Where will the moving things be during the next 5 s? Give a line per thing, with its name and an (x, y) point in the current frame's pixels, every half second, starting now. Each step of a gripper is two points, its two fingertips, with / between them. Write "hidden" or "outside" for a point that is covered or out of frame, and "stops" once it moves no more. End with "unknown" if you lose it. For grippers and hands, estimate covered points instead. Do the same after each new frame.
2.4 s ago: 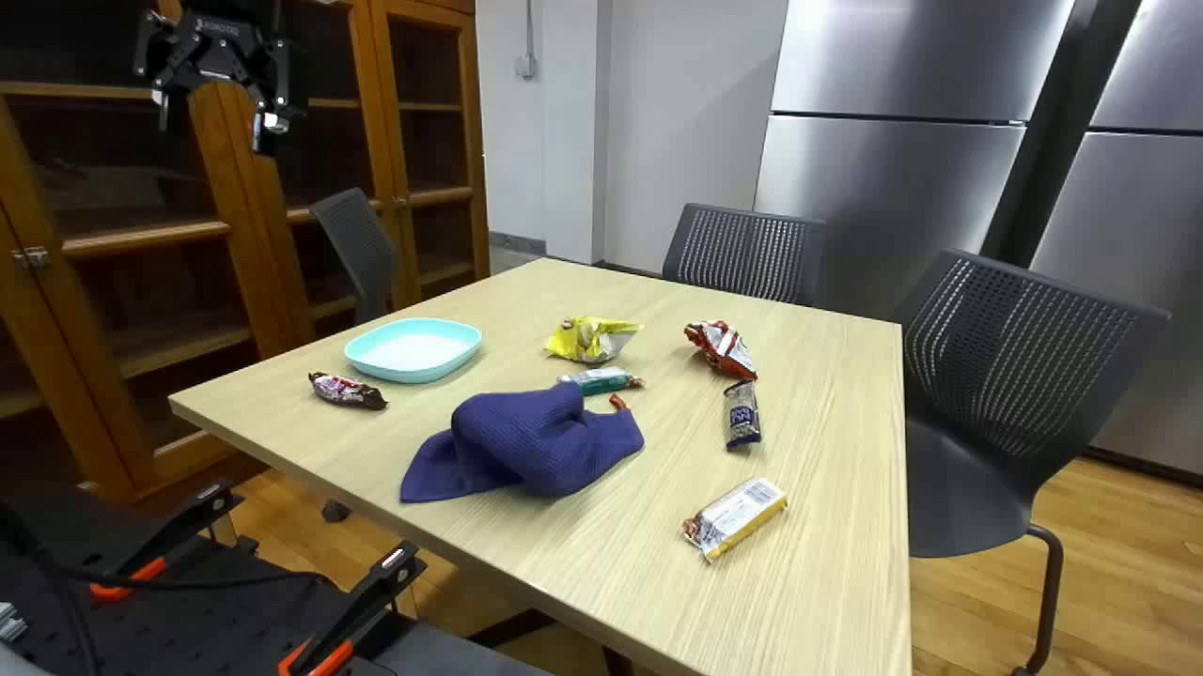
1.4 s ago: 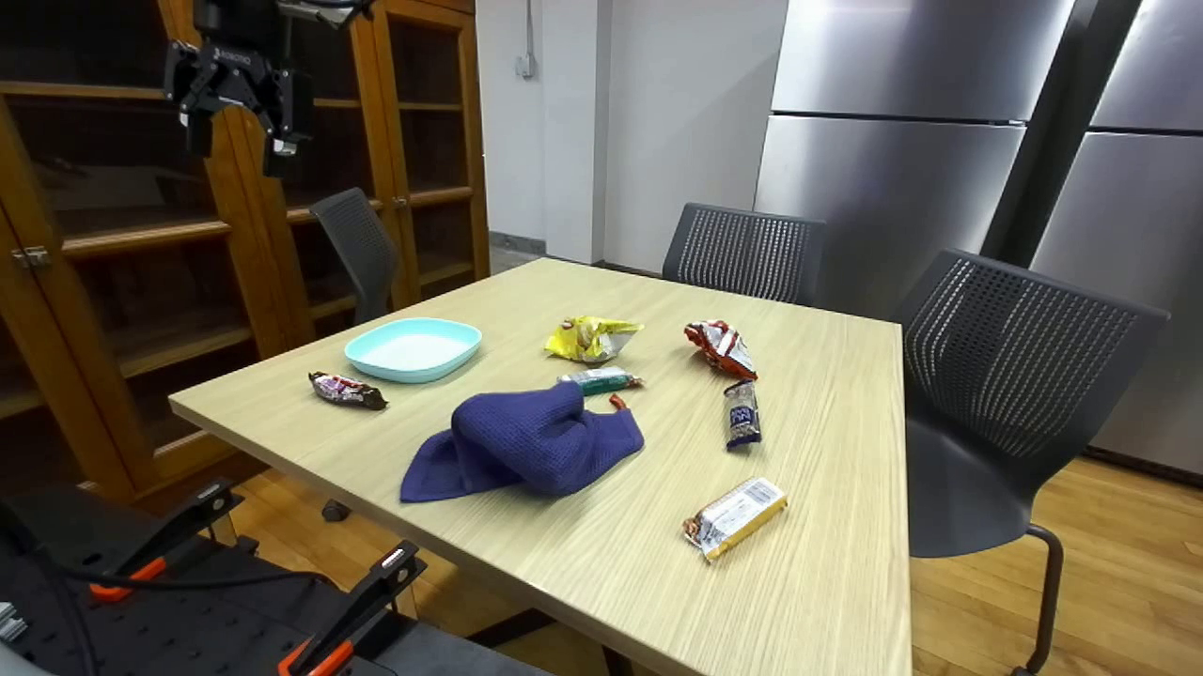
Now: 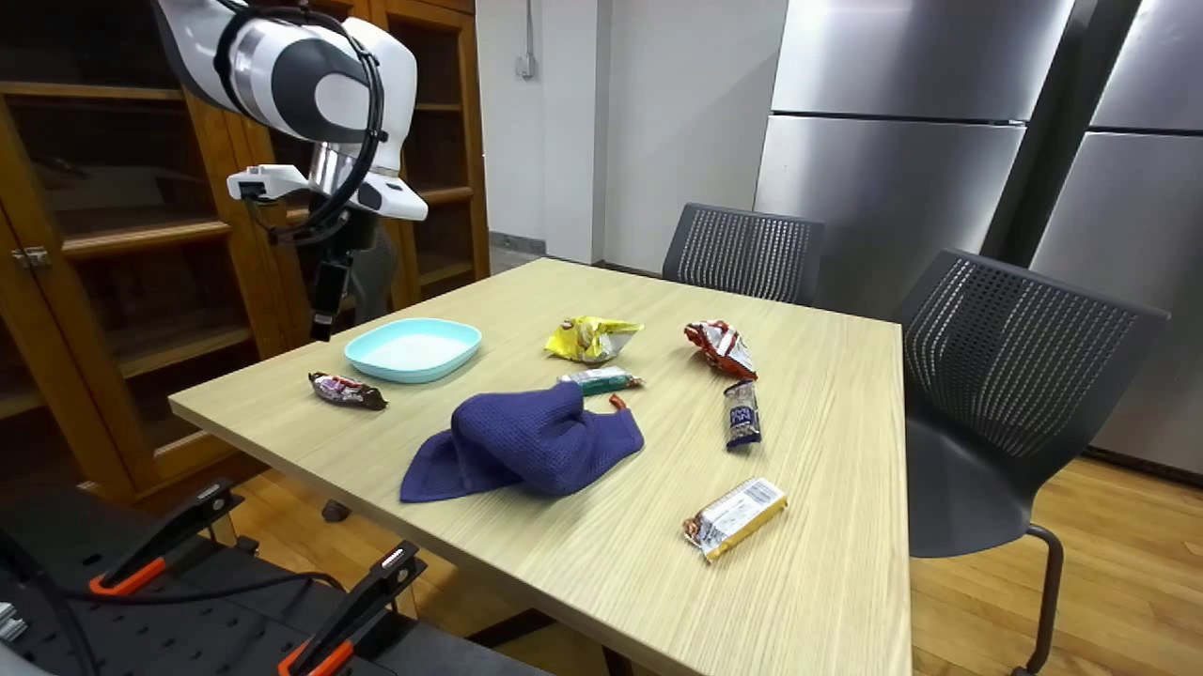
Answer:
dark brown candy bar: (348, 391) (348, 391) (348, 391) (348, 391) (346, 392) (343, 395) (341, 388) (338, 372) (336, 356) (345, 345) (362, 337)
gripper: (317, 338)/(323, 315) (315, 374)/(336, 354) (313, 379)/(336, 360) (313, 389)/(336, 370) (327, 400)/(347, 376) (323, 410)/(341, 387) (329, 407)/(336, 397) (330, 404)/(332, 401) (323, 378)/(325, 375) (342, 339)/(345, 336) (366, 321)/(370, 319)

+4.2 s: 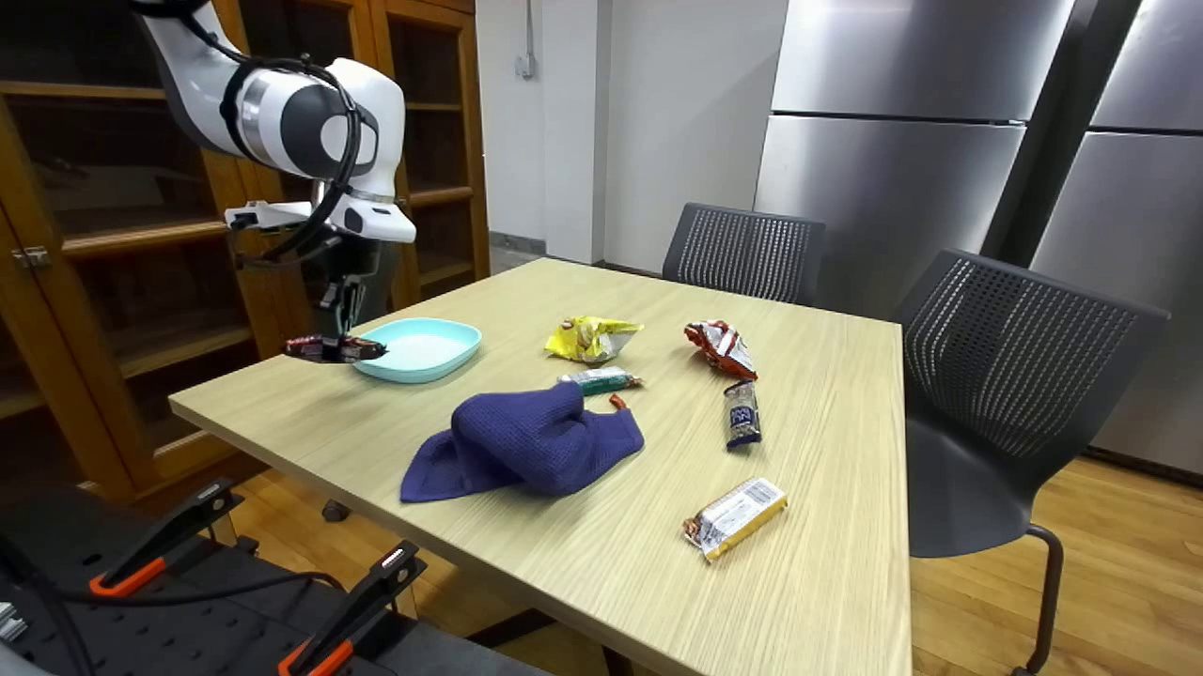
dark brown candy bar: (335, 349) (351, 342) (368, 334) (381, 335) (385, 355) stops
gripper: (328, 360)/(331, 358) (353, 327)/(356, 324) (370, 324)/(374, 322) (372, 346)/(376, 344) (373, 350)/(382, 346) (353, 330)/(380, 320) (380, 320)/(390, 310) (498, 320)/(476, 316) (514, 319)/(488, 315) (515, 319)/(489, 316) (571, 338)/(545, 330)

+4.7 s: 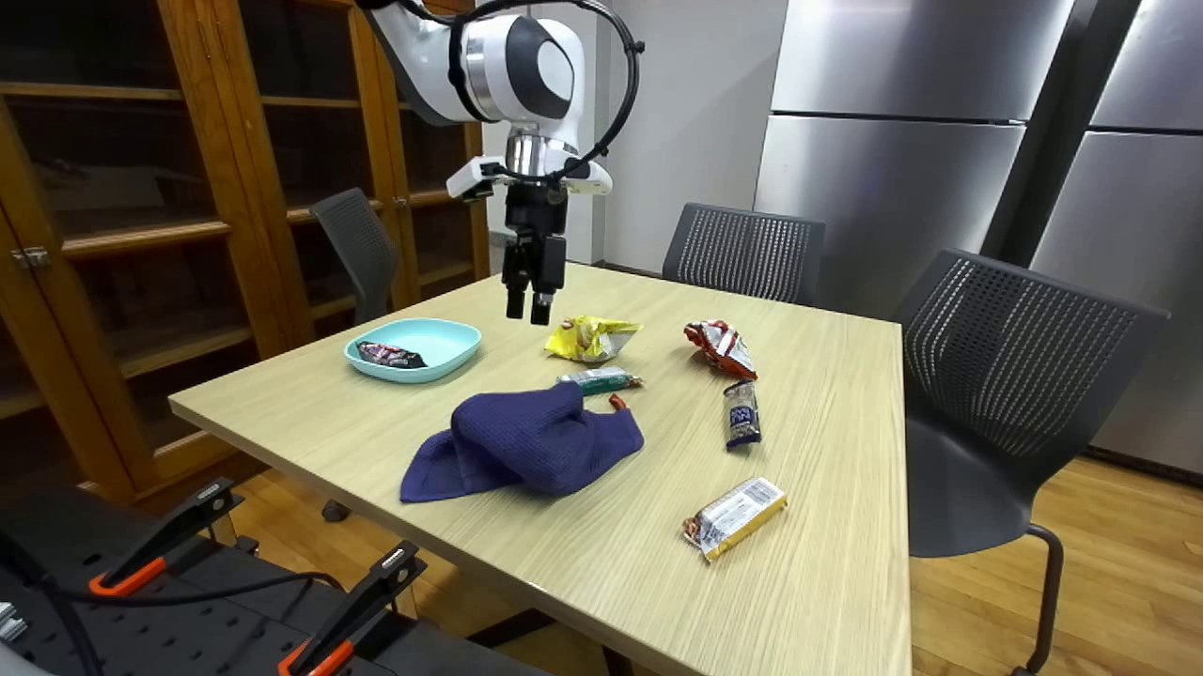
green snack bar: (601, 381) (601, 381) (601, 381) (601, 381) (601, 381) (601, 381) (603, 382) (586, 367) (546, 345) (489, 331) (431, 317)
gripper: (537, 326)/(512, 320) (595, 349)/(569, 339) (606, 372)/(579, 361) (607, 379)/(580, 368) (608, 386)/(582, 375) (605, 392)/(584, 383) (601, 392)/(591, 387) (591, 381)/(582, 375) (547, 352)/(542, 346) (480, 344)/(479, 338) (419, 327)/(423, 322)

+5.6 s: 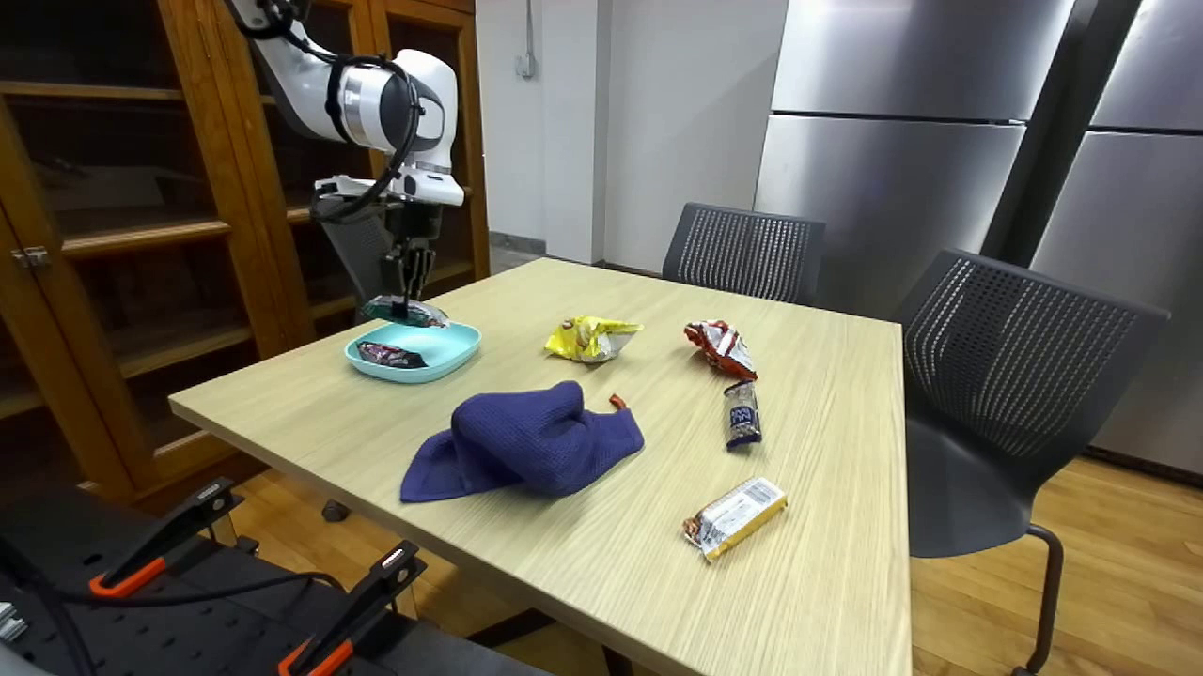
green snack bar: (404, 312) (401, 331) (412, 332) (413, 337) stops
gripper: (398, 318)/(406, 314) (395, 337)/(404, 333) (404, 337)/(413, 332) (394, 325)/(417, 316) (400, 306)/(422, 300) (469, 306)/(470, 307) (597, 304)/(566, 316) (718, 323)/(657, 331) (732, 335)/(667, 340) (732, 335)/(667, 341) (758, 349)/(685, 355)

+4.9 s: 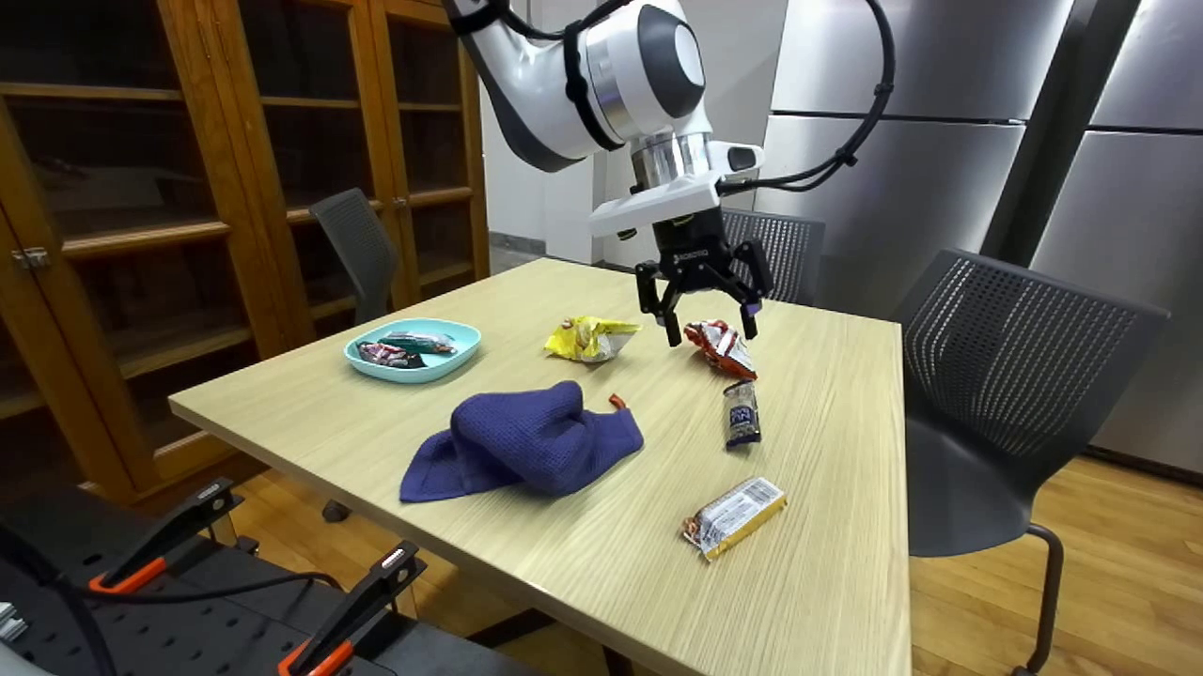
navy and silver snack bar: (741, 415) (741, 415) (741, 415) (741, 415) (744, 415) (750, 416) (756, 417) (757, 396) (759, 375) (749, 392) (737, 416)
gripper: (748, 341)/(677, 348) (775, 367)/(702, 370) (780, 384)/(712, 385) (786, 406)/(720, 404) (790, 425)/(723, 422) (781, 430)/(736, 428) (765, 433)/(745, 432) (768, 425)/(747, 425) (773, 386)/(752, 388) (739, 352)/(719, 358) (715, 320)/(684, 330)

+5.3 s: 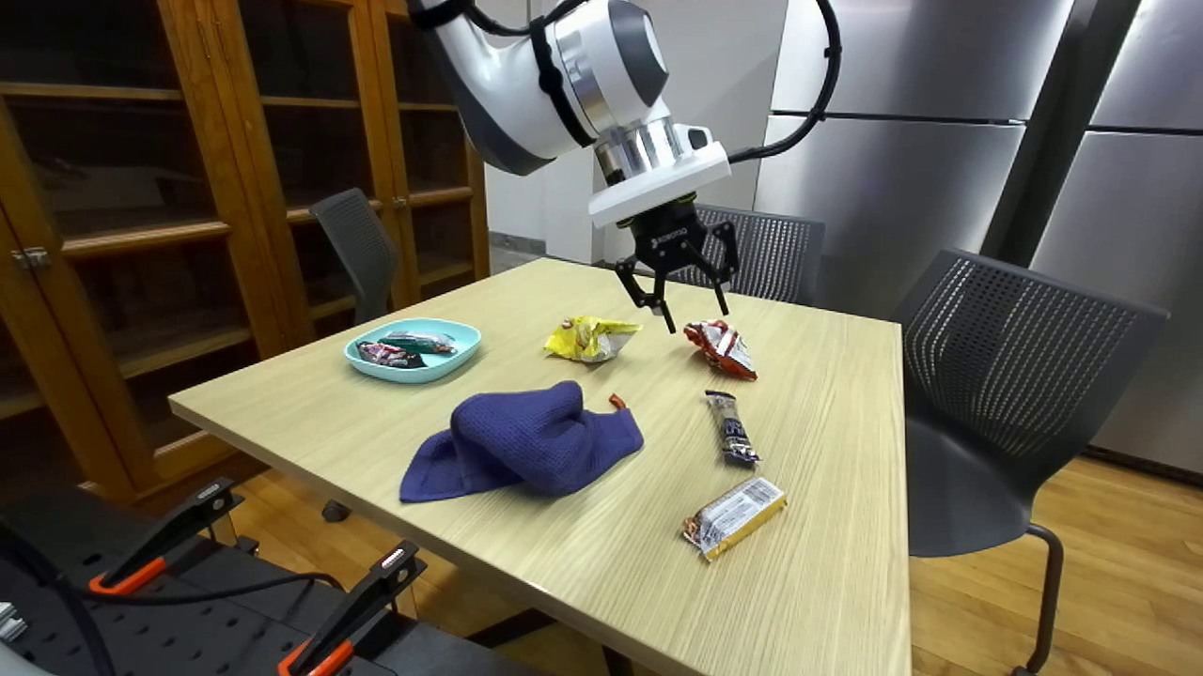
gripper: (722, 316)/(674, 333) (722, 317)/(673, 334) (717, 341)/(648, 352) (739, 371)/(673, 378) (738, 403)/(678, 415) (750, 420)/(690, 431) (745, 426)/(683, 431) (749, 427)/(686, 429) (742, 431)/(698, 432) (730, 431)/(715, 431) (737, 405)/(723, 406)

